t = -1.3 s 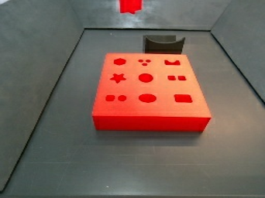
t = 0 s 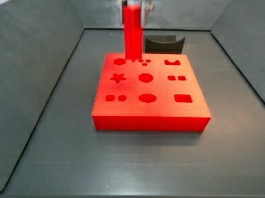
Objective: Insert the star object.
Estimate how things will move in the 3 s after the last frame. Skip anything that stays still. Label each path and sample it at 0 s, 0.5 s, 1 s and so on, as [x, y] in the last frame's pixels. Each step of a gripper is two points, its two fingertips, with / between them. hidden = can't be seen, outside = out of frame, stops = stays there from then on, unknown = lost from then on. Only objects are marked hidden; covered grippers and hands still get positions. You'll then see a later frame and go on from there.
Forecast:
red star peg: [133, 33] [122, 50] [116, 57] [117, 59] [117, 61] [121, 68] [119, 75]
robot gripper: [123, 24]/[143, 27] [112, 42]/[132, 46] [106, 48]/[125, 52] [107, 50]/[126, 55] [108, 52]/[126, 57] [112, 60]/[129, 64] [111, 68]/[127, 73]

